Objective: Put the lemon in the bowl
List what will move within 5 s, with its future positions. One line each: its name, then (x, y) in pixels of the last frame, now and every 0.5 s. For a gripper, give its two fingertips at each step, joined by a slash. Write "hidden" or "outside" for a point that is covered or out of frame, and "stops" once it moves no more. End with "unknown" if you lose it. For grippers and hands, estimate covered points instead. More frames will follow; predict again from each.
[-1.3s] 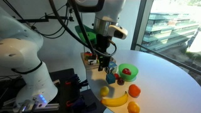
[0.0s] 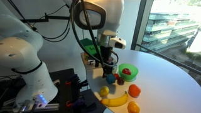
yellow lemon: (105, 91) (105, 91) (105, 91) (105, 91) (105, 91) (105, 91) (104, 91) (104, 91) (108, 85) (115, 77) (123, 70)
gripper: (103, 78)/(96, 68) (106, 86)/(98, 77) (106, 88)/(98, 78) (108, 89)/(99, 79) (108, 92)/(99, 83) (108, 95)/(99, 85) (106, 94)/(99, 87) (106, 94)/(101, 89) (109, 90)/(104, 84) (118, 81)/(113, 75) (126, 73)/(121, 68)

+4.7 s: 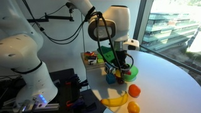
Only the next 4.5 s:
yellow lemon: (119, 73) (126, 68) (130, 68) (131, 70) (130, 73) (131, 75) stops
gripper: (122, 76)/(117, 71) (129, 71)/(125, 66) (134, 71)/(131, 67) (133, 73)/(130, 68) (133, 75)/(128, 68) (125, 75)/(121, 68) (119, 72)/(115, 65) (115, 69)/(110, 61) (111, 64)/(107, 57) (110, 61)/(105, 53)

